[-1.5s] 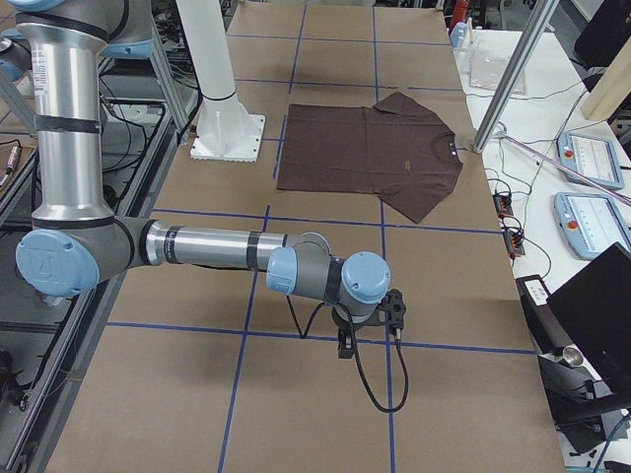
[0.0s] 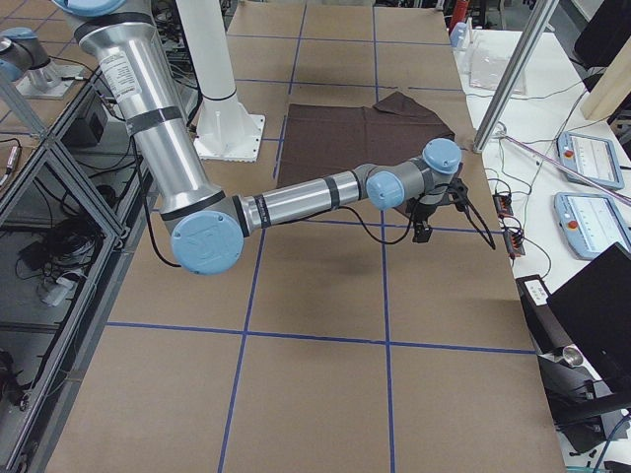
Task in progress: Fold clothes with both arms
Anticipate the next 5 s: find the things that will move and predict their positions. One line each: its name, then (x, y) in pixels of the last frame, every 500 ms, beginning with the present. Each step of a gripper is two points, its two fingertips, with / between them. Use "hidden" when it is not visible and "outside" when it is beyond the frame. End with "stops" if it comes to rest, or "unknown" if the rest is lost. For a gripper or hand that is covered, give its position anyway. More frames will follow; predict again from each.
robot's left gripper: outside outside outside outside outside outside outside outside outside outside (392, 18)/(390, 26)
robot's right gripper: (408, 214)/(415, 241) (415, 202)/(420, 225) (415, 200)/(419, 222) (415, 203)/(419, 224) (413, 208)/(417, 227) (414, 213)/(416, 223) (417, 207)/(417, 207) (420, 170)/(421, 171) (415, 148)/(415, 148) (411, 142)/(416, 152) (401, 133)/(405, 151)

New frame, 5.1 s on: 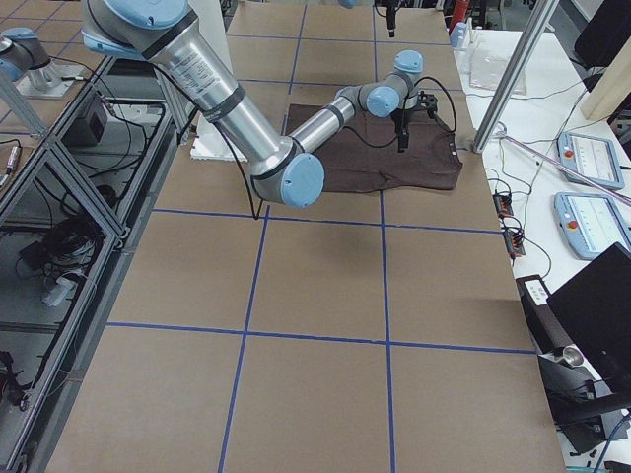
robot's left gripper: (392, 30)/(391, 38) (398, 69)/(400, 77) (398, 83)/(401, 93) (398, 88)/(401, 98) (397, 89)/(400, 98) (398, 91)/(400, 98) (399, 94)/(399, 96) (401, 92)/(401, 93) (409, 111)/(410, 111) (407, 124)/(408, 124) (404, 123)/(409, 128)
robot's right gripper: (397, 134)/(400, 152) (388, 144)/(393, 164) (386, 146)/(390, 167) (386, 146)/(390, 166) (385, 146)/(390, 166) (385, 146)/(390, 166) (385, 146)/(390, 166) (385, 146)/(389, 166) (383, 148)/(387, 168) stops

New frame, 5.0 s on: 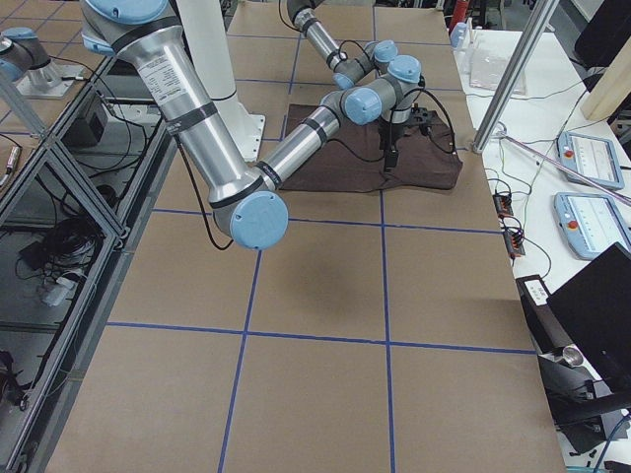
robot's left gripper: (405, 123)/(409, 128) (388, 109)/(392, 116) (366, 67)/(366, 75) (356, 50)/(354, 58) (356, 49)/(354, 57) (356, 49)/(354, 57) (356, 48)/(354, 57) (356, 48)/(354, 57) (356, 48)/(354, 56) (341, 52)/(342, 60) (300, 80)/(305, 89)
robot's right gripper: (382, 150)/(386, 171) (367, 148)/(368, 169) (328, 159)/(324, 179) (296, 167)/(291, 186) (285, 174)/(279, 192) (284, 177)/(278, 194) (283, 178)/(278, 195) (282, 184)/(279, 192) (280, 185)/(280, 186) (280, 171)/(280, 171) (285, 159)/(285, 160)

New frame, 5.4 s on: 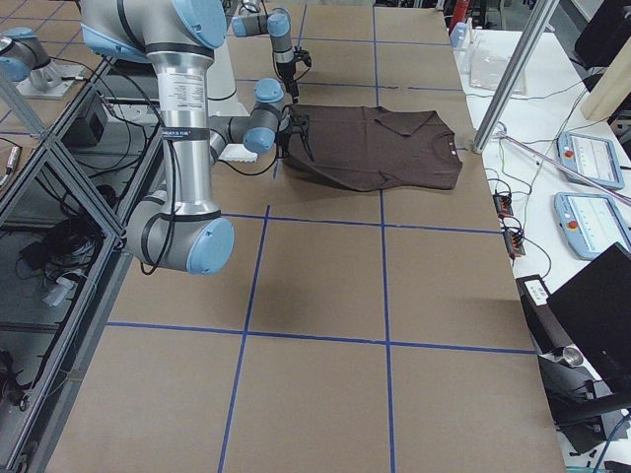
dark brown T-shirt: (373, 147) (373, 147) (373, 147) (373, 147) (372, 146) (370, 145) (362, 142) (352, 140) (351, 143) (357, 144) (366, 145)
robot's left gripper: (289, 94)/(295, 104) (287, 98)/(293, 109) (287, 101)/(292, 112) (288, 105)/(291, 111) (289, 107)/(290, 109) (289, 101)/(289, 101) (284, 85)/(284, 85) (270, 72)/(270, 72) (287, 73)/(287, 73) (322, 80)/(322, 80) (358, 84)/(358, 84)
robot's right gripper: (287, 156)/(287, 157) (287, 154)/(287, 154) (287, 154)/(287, 155) (287, 154)/(287, 154) (288, 153)/(288, 154) (287, 152)/(287, 153) (271, 142)/(271, 143) (256, 130)/(256, 131) (298, 141)/(299, 142) (349, 150)/(349, 150) (377, 159)/(378, 160)

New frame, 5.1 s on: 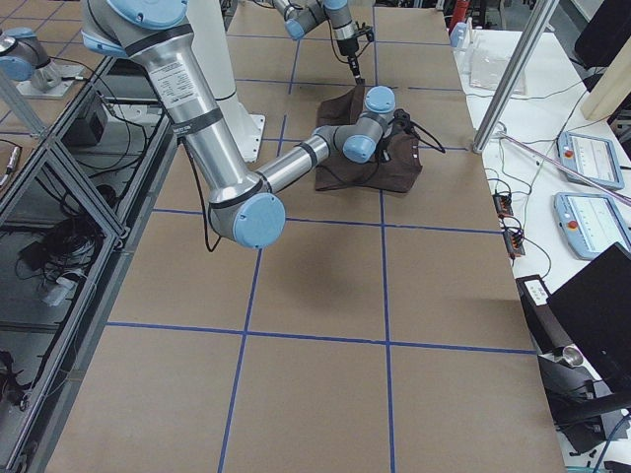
robot's left gripper: (364, 86)/(364, 87) (386, 91)/(386, 91) (396, 93)/(396, 93) (400, 96)/(401, 97) (403, 99)/(403, 99) (402, 94)/(404, 100) (397, 83)/(401, 92) (394, 78)/(397, 86) stops
robot's right gripper: (382, 163)/(382, 163) (400, 181)/(400, 181) (411, 181)/(411, 182) (412, 179)/(412, 179) (410, 180)/(410, 181) (403, 171)/(409, 181) (367, 157)/(373, 177) (340, 170)/(345, 190) (332, 176)/(337, 194) (329, 180)/(332, 190) (329, 185)/(329, 185)

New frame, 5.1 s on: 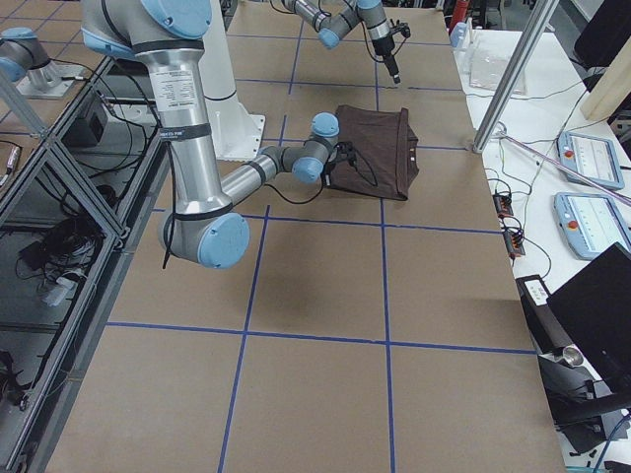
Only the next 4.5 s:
dark brown T-shirt: (373, 153) (349, 157) (324, 162) (313, 165) (313, 165) (313, 164) (313, 164) (315, 163) (327, 155) (338, 148)
robot's left gripper: (392, 77)/(397, 84) (392, 75)/(396, 82) (386, 71)/(390, 78) (364, 85)/(368, 91) (326, 108)/(332, 116) (321, 114)/(327, 123) (325, 117)/(327, 120) (329, 117)/(329, 117) (346, 109)/(346, 109) (386, 109)/(386, 109)
robot's right gripper: (325, 184)/(325, 184) (278, 168)/(278, 169) (241, 155)/(242, 162) (266, 133)/(268, 155) (300, 117)/(301, 140) (305, 113)/(306, 137) stops

